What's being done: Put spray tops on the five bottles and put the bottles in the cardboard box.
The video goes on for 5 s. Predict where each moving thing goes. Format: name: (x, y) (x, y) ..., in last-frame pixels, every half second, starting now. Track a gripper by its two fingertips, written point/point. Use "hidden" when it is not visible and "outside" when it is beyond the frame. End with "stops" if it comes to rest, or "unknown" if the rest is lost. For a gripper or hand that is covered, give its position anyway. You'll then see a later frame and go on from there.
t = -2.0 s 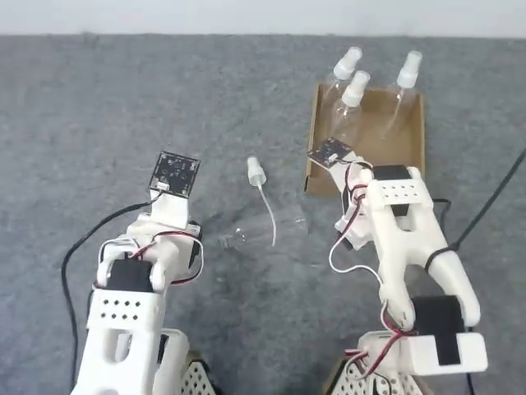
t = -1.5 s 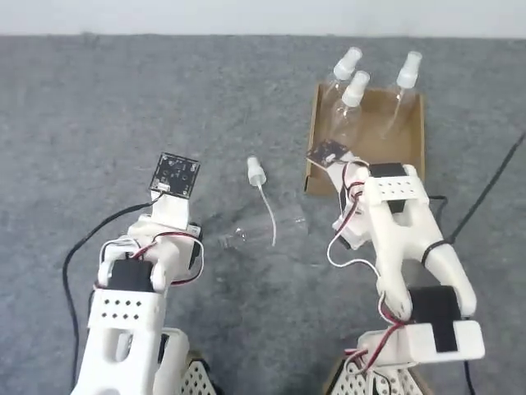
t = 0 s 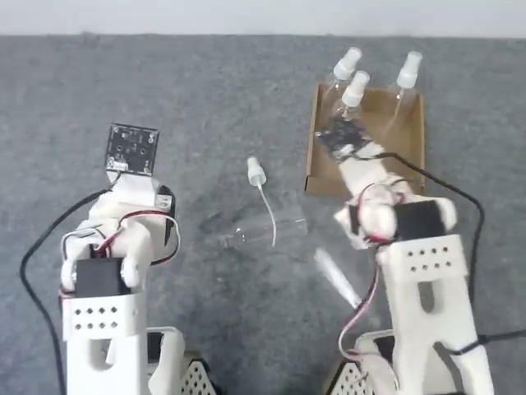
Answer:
clear plastic bottle: (345, 284) hidden hidden (353, 267) hidden hidden hidden hidden (490, 241) (473, 239) hidden
left gripper: (136, 221)/(150, 224) (143, 227)/(157, 230) (146, 230)/(159, 232) (146, 230)/(159, 232) (149, 231)/(162, 234) (152, 234)/(165, 236) (156, 236)/(169, 238) stops
right gripper: (360, 244)/(381, 230) (330, 284)/(348, 265) (319, 309)/(331, 286) (347, 285)/(365, 265) (395, 272)/(414, 254) (448, 263)/(465, 248) (501, 255)/(515, 242) outside outside (457, 256)/(477, 230) (469, 256)/(484, 230)

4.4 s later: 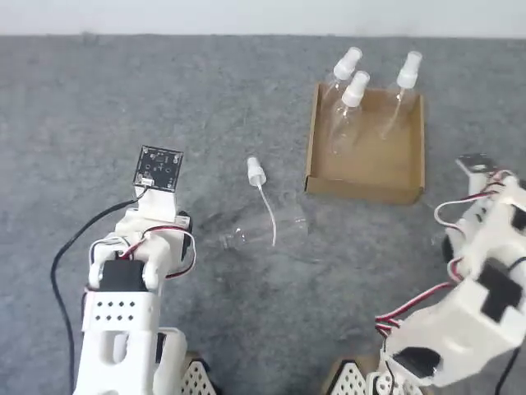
clear plastic bottle: (473, 239) hidden (481, 249) (480, 250) (479, 252) hidden hidden hidden hidden hidden hidden
left gripper: (156, 236)/(169, 239) (156, 236)/(169, 239) (156, 236)/(169, 239) (156, 236)/(169, 239) (156, 236)/(169, 239) (156, 236)/(169, 239) (156, 236)/(169, 239) (157, 237)/(170, 239) (157, 237)/(170, 239) (139, 200)/(157, 199) (117, 153)/(142, 148)
right gripper: (455, 257)/(475, 230) (465, 253)/(483, 230) (484, 266)/(487, 233) (483, 265)/(484, 232) (470, 267)/(484, 238) (459, 262)/(488, 244) (458, 252)/(488, 237) (456, 253)/(483, 234) (455, 253)/(481, 234) (419, 245)/(445, 226) (375, 235)/(401, 217)

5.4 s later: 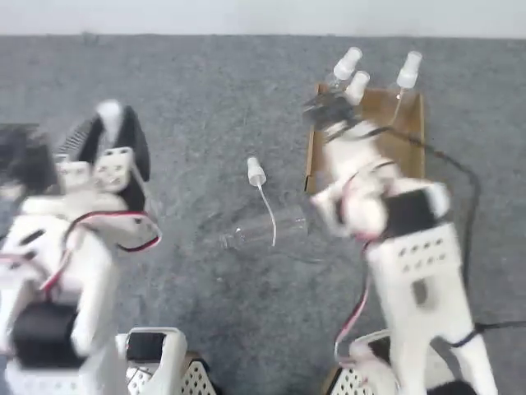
white spray top with tube: (120, 138) (99, 128) (125, 136) (165, 147) (148, 136) (181, 144) (187, 145) (194, 146) (200, 147) (206, 149) (211, 152)
left gripper: (99, 115)/(129, 107) (58, 109)/(94, 93) (90, 114)/(123, 101) (138, 118)/(167, 110) (115, 108)/(148, 98) (155, 113)/(184, 106) (164, 114)/(193, 108) (172, 115)/(202, 110) (180, 116)/(210, 112) (188, 117)/(218, 114) (195, 121)/(225, 119)
right gripper: (339, 227)/(366, 210) (210, 239)/(238, 210) (207, 234)/(239, 209) (207, 232)/(240, 205) (209, 235)/(241, 207) (210, 239)/(242, 210) (210, 239)/(242, 209) (210, 239)/(242, 209) (210, 238)/(242, 208) (209, 237)/(242, 207) (208, 234)/(242, 204)

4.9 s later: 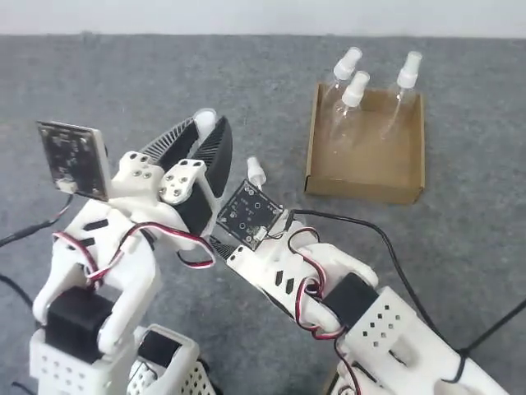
clear plastic bottle: (241, 235) (241, 226) (241, 217) (248, 213) (266, 199) (283, 184) (267, 171) (251, 184) (276, 192) (358, 162) (392, 140)
white spray top with tube: (210, 150) (215, 160) (219, 169) (226, 171) (247, 155) (269, 138) (249, 126) (228, 141) (266, 150) (361, 118) (405, 98)
left gripper: (194, 118)/(224, 116) (198, 133)/(226, 131) (201, 146)/(229, 146) (201, 157)/(250, 169) (205, 175)/(253, 187) (210, 192)/(256, 205) (211, 191)/(258, 209) (208, 190)/(262, 224) (208, 189)/(260, 220) (206, 189)/(247, 202) (206, 189)/(212, 192)
right gripper: (208, 236)/(242, 207) (210, 226)/(239, 192) (212, 215)/(237, 178) (220, 209)/(250, 174) (235, 185)/(269, 158) (251, 160)/(288, 142) (234, 151)/(271, 132) (214, 166)/(251, 143) (245, 168)/(283, 146) (334, 130)/(379, 125) (381, 105)/(419, 109)

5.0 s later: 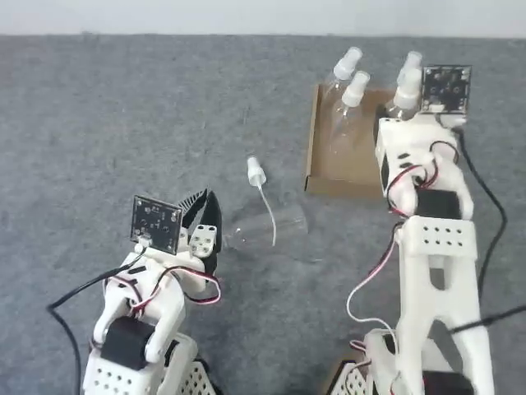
clear plastic bottle: (392, 140) (392, 148) (393, 151) (395, 152) (397, 152) (399, 154) hidden hidden (404, 153) stops
white spray top with tube: (405, 98) (404, 108) (404, 114) (407, 116) (411, 117) hidden hidden (417, 122) stops
clear plastic bottle: (266, 230) (266, 230) (266, 230) (266, 230) (266, 230) (266, 230) (266, 230) (266, 230) (266, 234) (265, 243) (263, 253)
right gripper: (381, 105)/(419, 109) (381, 114)/(417, 117) (382, 119)/(417, 123) (384, 120)/(420, 125) (387, 121)/(423, 126) (389, 123)/(432, 130) (391, 107)/(438, 115) (312, 145)/(360, 134) (254, 196)/(294, 179) (251, 220)/(290, 205) (249, 244)/(285, 232)

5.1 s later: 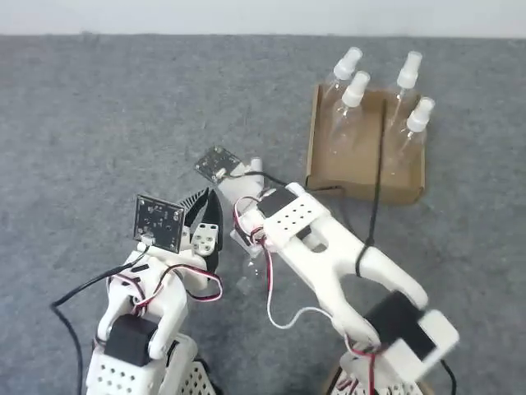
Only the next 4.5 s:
clear plastic bottle: (263, 255) (260, 253) (258, 251) (264, 246) (277, 240) (289, 233) (377, 227) (488, 222) hidden hidden
left gripper: (208, 188)/(214, 190) (174, 183)/(180, 184) (139, 178)/(147, 178) (126, 181)/(133, 180) (125, 188)/(133, 188) (125, 196)/(133, 196) (170, 184)/(182, 185) (231, 164)/(247, 167) (238, 167)/(252, 171) (244, 171)/(256, 175)
right gripper: (248, 249)/(284, 237) (252, 254)/(276, 233) (256, 259)/(268, 229) (264, 260)/(274, 228) (273, 258)/(288, 229) (283, 256)/(303, 230) (369, 248)/(394, 230) (477, 240)/(507, 232) (473, 249)/(503, 242) (469, 257)/(499, 251)

